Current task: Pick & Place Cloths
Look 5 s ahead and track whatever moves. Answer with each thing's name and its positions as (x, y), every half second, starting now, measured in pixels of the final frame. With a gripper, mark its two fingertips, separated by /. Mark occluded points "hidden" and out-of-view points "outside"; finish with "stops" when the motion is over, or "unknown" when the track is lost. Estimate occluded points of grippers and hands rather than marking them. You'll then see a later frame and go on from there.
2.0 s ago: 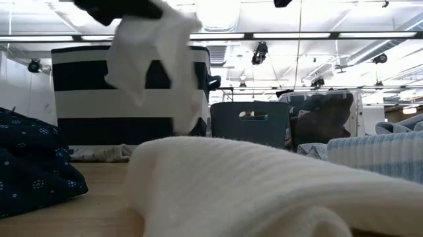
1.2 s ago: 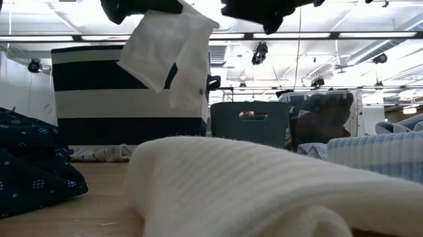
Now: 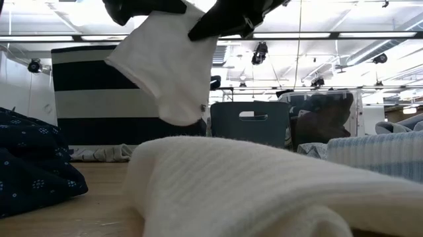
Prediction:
short white sock: (171, 61) (208, 76) (238, 64) (246, 89) hidden hidden hidden hidden hidden hidden hidden
cream sock with gray bands: (271, 184) (271, 184) (271, 184) (271, 184) (271, 184) (271, 184) (272, 184) (274, 182) (277, 179) (276, 140) (250, 86)
robot's left gripper: (185, 8)/(186, 7) (184, 14)/(188, 8) (183, 14)/(189, 4) (184, 14)/(189, 3) (184, 15)/(189, 4) (205, 14)/outside (230, 84)/(217, 70) (220, 96)/(198, 72) (245, 127)/(228, 114) (224, 112)/(223, 111) (202, 13)/(202, 12)
robot's right gripper: (191, 37)/(191, 37) (218, 54)/(218, 54) (251, 44)/(251, 44) (252, 73)/(253, 73) (245, 85)/(251, 83) (230, 69)/(238, 67) (228, 58)/(236, 57) (233, 67)/(240, 66) (235, 72)/(243, 72) (236, 71)/(243, 71) (235, 65)/(240, 65)

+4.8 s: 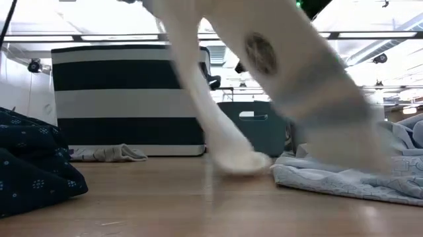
cream sock with gray bands: (272, 83) (217, 90) (182, 94) (181, 93) (179, 91) (183, 86) (186, 83) (189, 83) (223, 68) (248, 61) (249, 90)
robot's left gripper: (218, 10)/(217, 8) (184, 39)/(184, 39) (183, 38)/(183, 38) (181, 39)/(181, 39) (184, 34)/(185, 33) (194, 10)/(195, 9) (194, 10)/(195, 9) (183, 21)/(188, 17) (179, 23)/(189, 16) stops
robot's right gripper: (237, 71)/(242, 70) (227, 55)/(232, 57) (218, 34)/(219, 39) (196, 24)/(200, 34) (194, 27)/(206, 42) (197, 32)/(206, 43) (202, 38)/(202, 39) (204, 42)/(205, 43) (233, 37)/(233, 37) (252, 32)/(252, 32) (248, 67)/(249, 66)

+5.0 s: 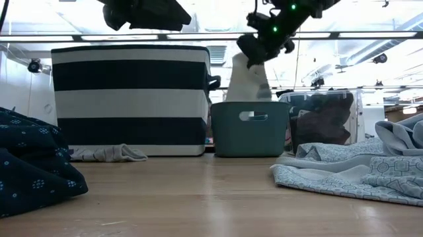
cream sock with gray bands: (249, 90) (247, 103) hidden hidden hidden hidden hidden hidden hidden hidden hidden
gray sock with purple toe: (108, 154) (108, 154) (108, 154) (108, 154) (109, 154) (116, 154) (122, 155) (156, 131) (182, 101) (193, 81) (199, 70)
robot's left gripper: (181, 26)/(190, 18) (181, 26)/(190, 19) (179, 27)/(188, 21) (157, 78)/(167, 77) (123, 131)/(133, 133) (119, 150)/(128, 150) (124, 154)/(125, 154) (160, 123)/(160, 123) (186, 59)/(186, 59) (192, 41)/(192, 41) (198, 26)/(198, 26)
robot's right gripper: (248, 67)/(249, 66) (244, 83)/(245, 83) (239, 83)/(248, 85) (229, 69)/(238, 75) (225, 55)/(231, 62) (226, 59)/(232, 65) (225, 54)/(230, 61) (229, 46)/(228, 54) (217, 48)/(211, 57) (209, 28)/(202, 44) (206, 27)/(201, 42)

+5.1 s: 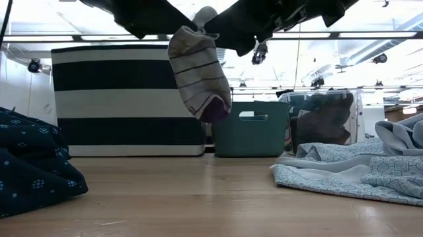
gray sock with purple toe: (200, 68) (201, 66) (198, 68) (206, 78) (221, 88) (238, 98) hidden hidden hidden hidden hidden
robot's left gripper: (197, 26)/(197, 26) (199, 21)/(200, 21) (199, 22)/(199, 21) (197, 25)/(201, 18) (199, 20)/(203, 11) (199, 21)/(204, 12) (198, 23)/(203, 14) stops
robot's right gripper: (206, 28)/(201, 42) (206, 30)/(204, 34) (207, 35)/(206, 36) (208, 52)/(208, 52) (228, 58)/(229, 58) (244, 67)/(245, 66) (237, 84)/(245, 83) (227, 60)/(236, 62) (265, 32)/(263, 43) (411, 24)/(379, 63) outside

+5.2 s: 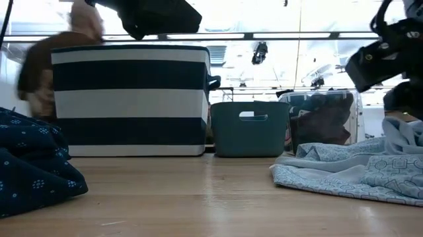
light blue patterned garment: (364, 166) (340, 124) (320, 93) (313, 106) (314, 120) (316, 135) (310, 137) (293, 119) (276, 101) (248, 76) (205, 38)
robot's left gripper: (198, 26)/(202, 16) (198, 26)/(202, 16) (198, 24)/(203, 15) (198, 26)/(202, 17) (199, 23)/(204, 12) (199, 24)/(203, 13) (203, 14)/(206, 0) (203, 14)/outside (204, 2)/outside outside outside
robot's right gripper: outside (368, 149)/(365, 150) outside outside (325, 55)/(322, 59) (331, 103)/(312, 109) (337, 193)/(313, 173) (303, 165)/(300, 162) (262, 16)/(262, 18) outside outside

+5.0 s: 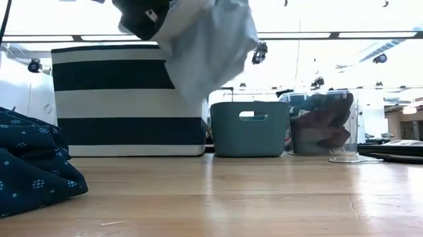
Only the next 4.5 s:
light blue patterned garment: (205, 38) (194, 23) (185, 36) (170, 54) hidden hidden hidden hidden hidden hidden
robot's left gripper: outside outside outside outside outside (204, 10)/outside outside outside outside outside
robot's right gripper: outside outside outside (177, 27)/(184, 33) (177, 15)/(187, 26) outside outside outside outside outside

